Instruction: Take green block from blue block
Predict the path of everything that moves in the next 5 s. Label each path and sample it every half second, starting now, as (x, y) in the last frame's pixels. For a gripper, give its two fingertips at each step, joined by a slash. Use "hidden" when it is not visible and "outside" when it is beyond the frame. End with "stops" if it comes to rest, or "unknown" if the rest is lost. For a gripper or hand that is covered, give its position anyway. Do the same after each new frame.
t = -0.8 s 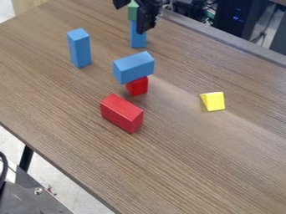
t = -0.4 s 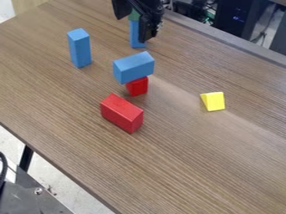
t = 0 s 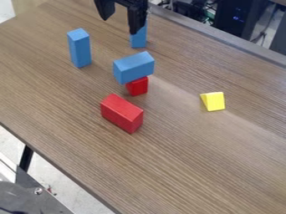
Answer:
green block: (136, 11) (136, 11) (136, 11) (136, 11) (136, 11) (138, 11) (142, 13) (170, 10) (224, 20) hidden hidden
black robot gripper: (105, 20)/(133, 34) (96, 18)/(125, 27) (106, 17)/(134, 22) (111, 13)/(139, 17) (116, 13)/(144, 17) (125, 17)/(150, 20) (132, 20)/(153, 23) (160, 16)/(181, 20) (212, 25)/(233, 33) (270, 78)/(279, 92) (283, 107)/(284, 123)

